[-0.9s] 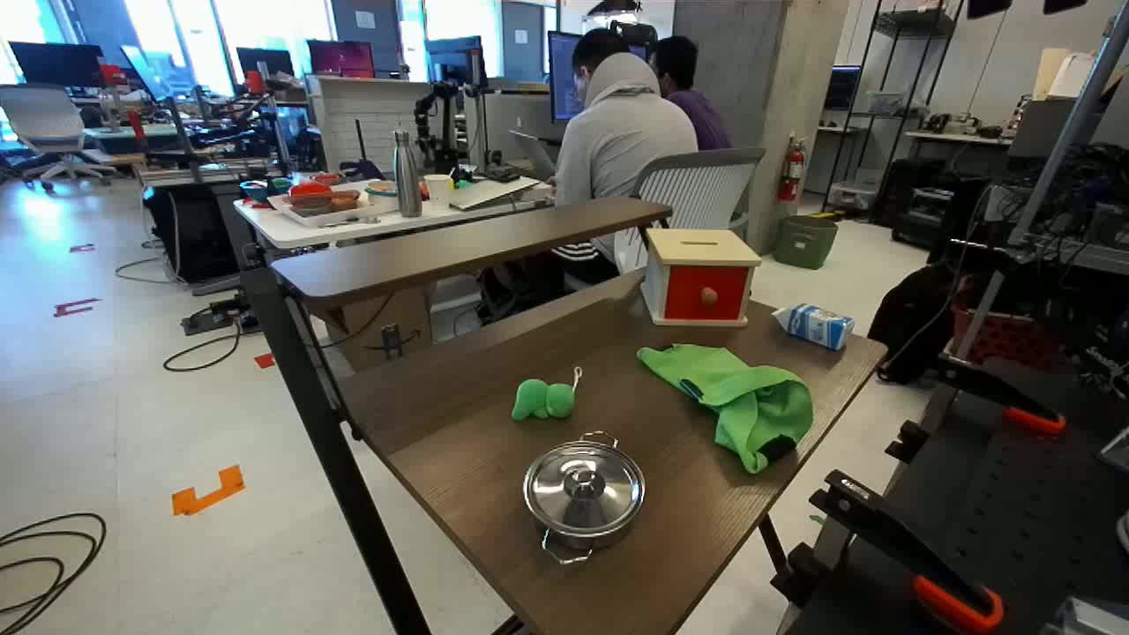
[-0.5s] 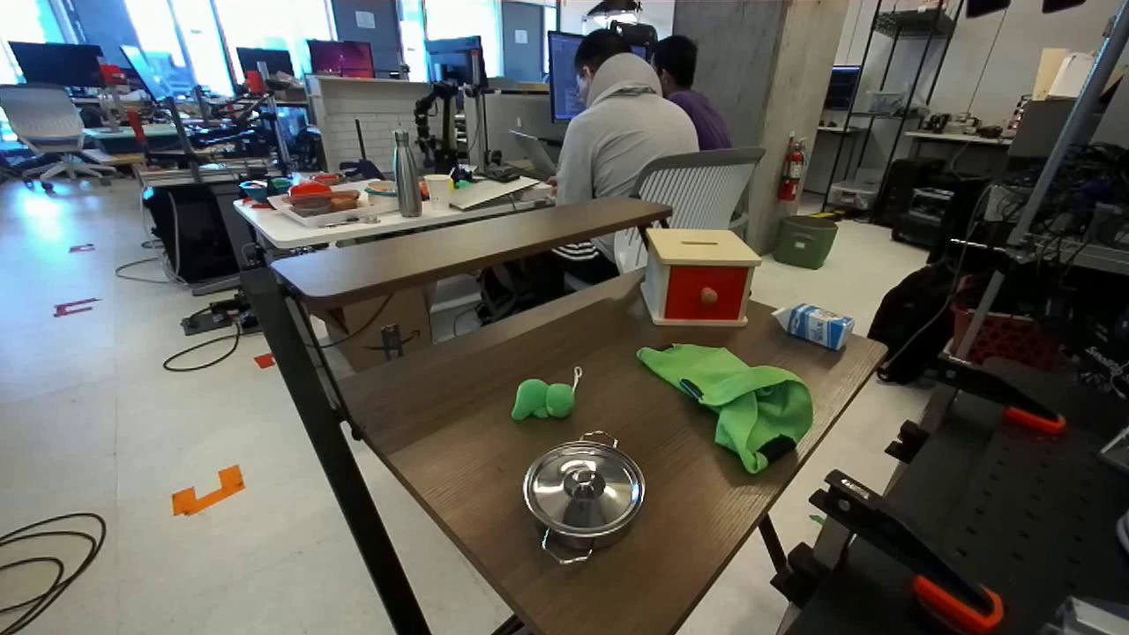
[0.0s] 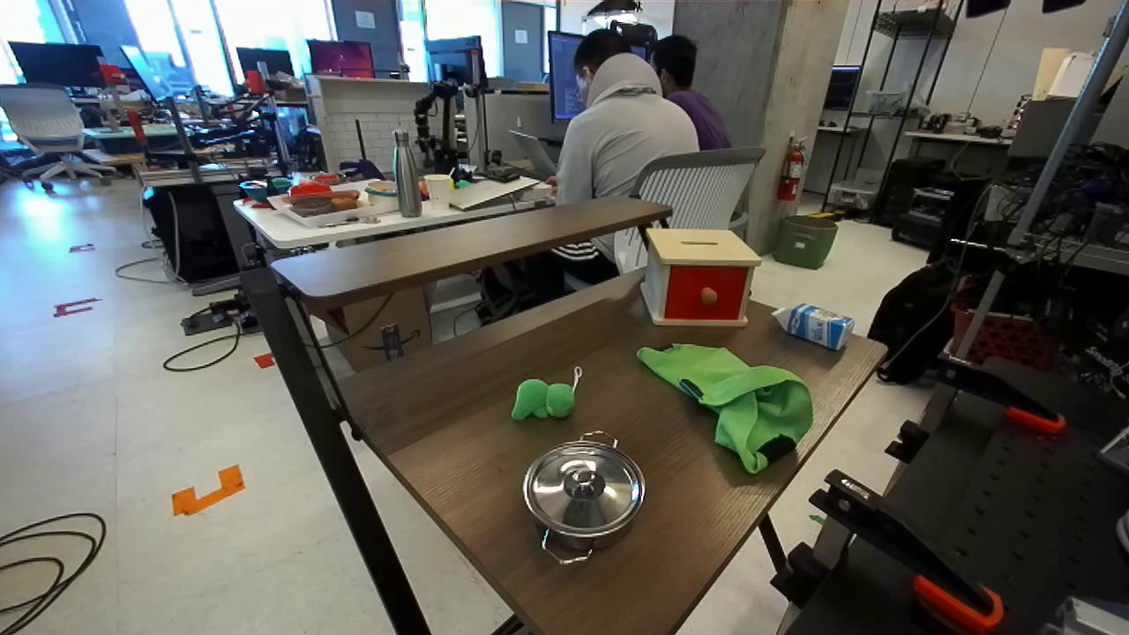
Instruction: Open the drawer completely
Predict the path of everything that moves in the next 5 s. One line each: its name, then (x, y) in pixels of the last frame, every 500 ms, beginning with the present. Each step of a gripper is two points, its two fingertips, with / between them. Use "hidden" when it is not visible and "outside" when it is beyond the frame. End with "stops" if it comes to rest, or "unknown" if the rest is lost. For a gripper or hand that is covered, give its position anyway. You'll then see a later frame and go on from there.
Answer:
gripper: (1064, 7)/(993, 13) (972, 70)/(888, 79) (869, 185)/(790, 195) (805, 244)/(736, 244) (774, 281)/(710, 277) (758, 295)/(697, 292) (750, 308)/(691, 306) (741, 299)/(684, 297) (729, 305)/(688, 304) (716, 308)/(700, 307) (719, 312)/(702, 312)

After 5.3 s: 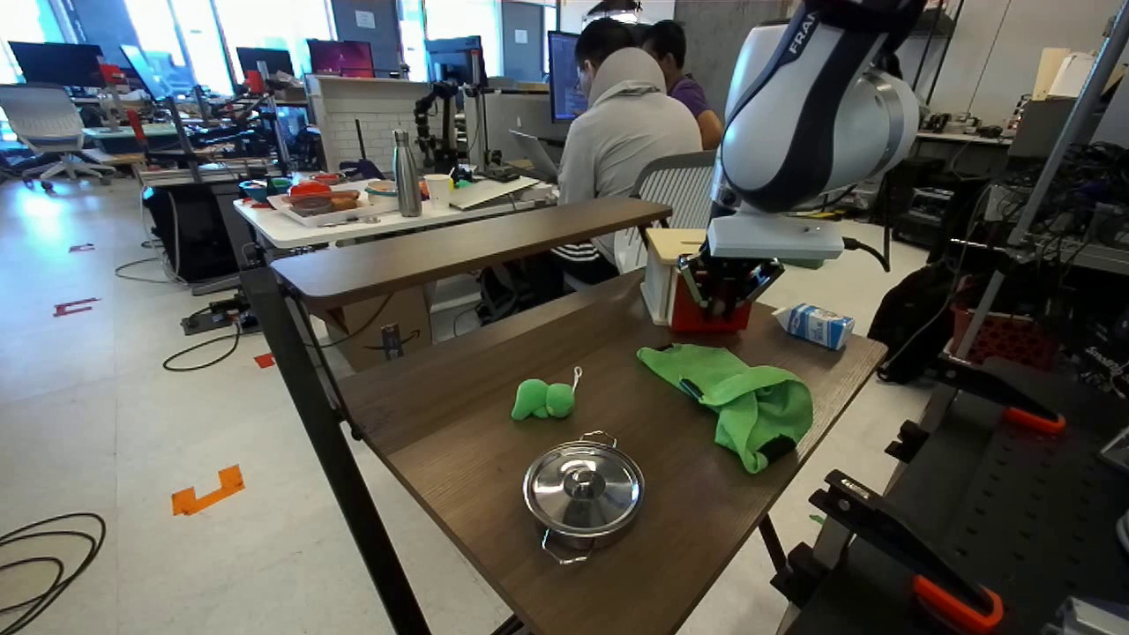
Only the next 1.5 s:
gripper: (725, 319)/(707, 319) (740, 329)/(721, 330) (781, 341)/(729, 348) (810, 306)/(747, 316)

